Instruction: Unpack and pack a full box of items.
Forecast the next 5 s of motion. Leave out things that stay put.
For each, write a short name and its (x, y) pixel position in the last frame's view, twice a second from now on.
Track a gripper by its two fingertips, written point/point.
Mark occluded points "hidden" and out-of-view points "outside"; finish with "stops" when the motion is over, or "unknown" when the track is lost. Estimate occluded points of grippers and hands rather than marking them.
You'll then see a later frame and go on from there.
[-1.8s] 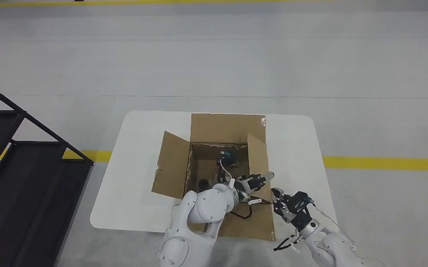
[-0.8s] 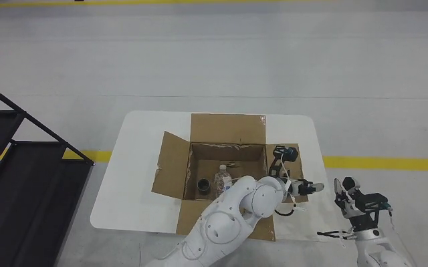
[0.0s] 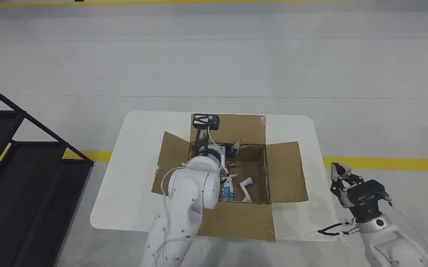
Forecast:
left gripper: (239, 141)/(237, 146) (185, 146)/(182, 151) (165, 147)/(163, 152) stops
right gripper: (332, 164)/(338, 164) (285, 170)/(286, 167) (267, 169)/(268, 166) (241, 176)/(246, 171) (234, 177)/(240, 172) (223, 180)/(233, 175) (219, 182)/(232, 177) (218, 186)/(232, 180) stops

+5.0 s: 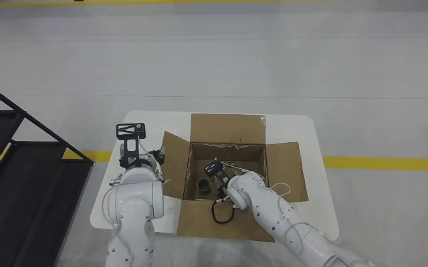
clear plastic water bottle: (225, 183) (225, 183) (226, 179) (228, 174) (233, 171) (246, 157) (312, 161) (318, 184) (305, 210) (303, 209) (301, 208)
right gripper: (217, 188)/(233, 182) (217, 188)/(232, 183) (216, 182)/(229, 180) (215, 177)/(227, 177) (222, 171)/(231, 174) (240, 155)/(243, 160) (303, 158)/(308, 163) (309, 180)/(317, 183) (298, 205)/(308, 206) (297, 203)/(307, 204) (295, 202)/(305, 202)

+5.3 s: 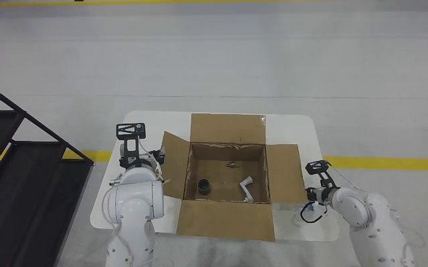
dark cylindrical cup: (204, 186) (204, 186) (204, 186) (204, 186) (204, 186) (204, 186) (204, 186) (204, 186) (204, 185) (208, 178) (221, 164)
left gripper: (163, 147)/(161, 152) (159, 146)/(157, 151) (137, 144)/(135, 148) (134, 144)/(132, 149) stops
right gripper: (301, 192)/(309, 191) (302, 161)/(325, 158) (245, 173)/(259, 164) (231, 179)/(246, 171) (216, 185)/(231, 176) (199, 186)/(213, 178) (199, 188)/(209, 181) (200, 189)/(208, 183) (201, 188)/(206, 184) (207, 181)/(211, 178) (227, 166)/(230, 161)

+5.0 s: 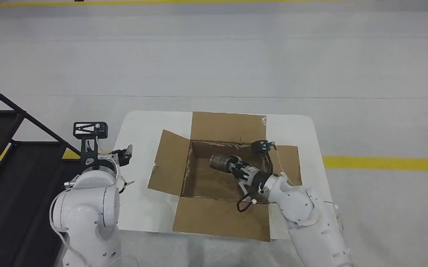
dark cylindrical cup: (221, 164) (270, 149) (303, 158) (328, 167) (322, 174) (317, 180) (313, 184) stops
right gripper: (227, 166)/(230, 161) (275, 155)/(278, 151) (305, 163)/(309, 159) (327, 171)/(333, 167) (323, 176)/(327, 172) (318, 181)/(321, 177) (314, 184)/(316, 180) (313, 182)/(317, 178) (318, 171)/(326, 169) (305, 166)/(315, 163) (258, 179)/(268, 172)

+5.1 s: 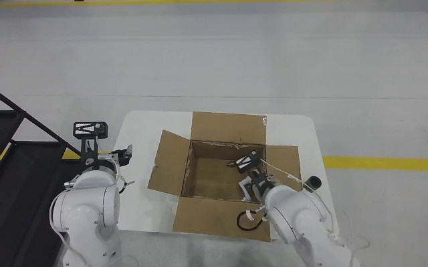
white plastic crank handle: (245, 189) hidden hidden hidden (245, 189) (245, 189) (244, 189) (241, 186) (237, 182) (246, 168) (284, 162)
right gripper: (249, 182)/(259, 174) (239, 184)/(251, 176) (238, 188)/(250, 180) (238, 193)/(250, 184) (232, 194)/(246, 185) (233, 194)/(246, 186) (235, 194)/(245, 187) (234, 189)/(242, 184) (234, 181)/(239, 178) (242, 167)/(247, 166) (280, 161)/(285, 159)

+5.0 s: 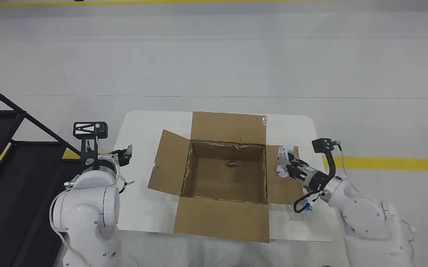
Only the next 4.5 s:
white plastic crank handle: (284, 162) (336, 184) (338, 210) (335, 212) (329, 213) (319, 212) (318, 212) hidden hidden hidden
right gripper: (280, 161)/(285, 159) (330, 180)/(335, 181) (331, 204)/(336, 205) (328, 206)/(334, 207) (324, 208)/(330, 208) (316, 209)/(322, 208) (312, 207)/(321, 205) (303, 197)/(309, 193) (293, 186)/(298, 181) (292, 184)/(296, 179)

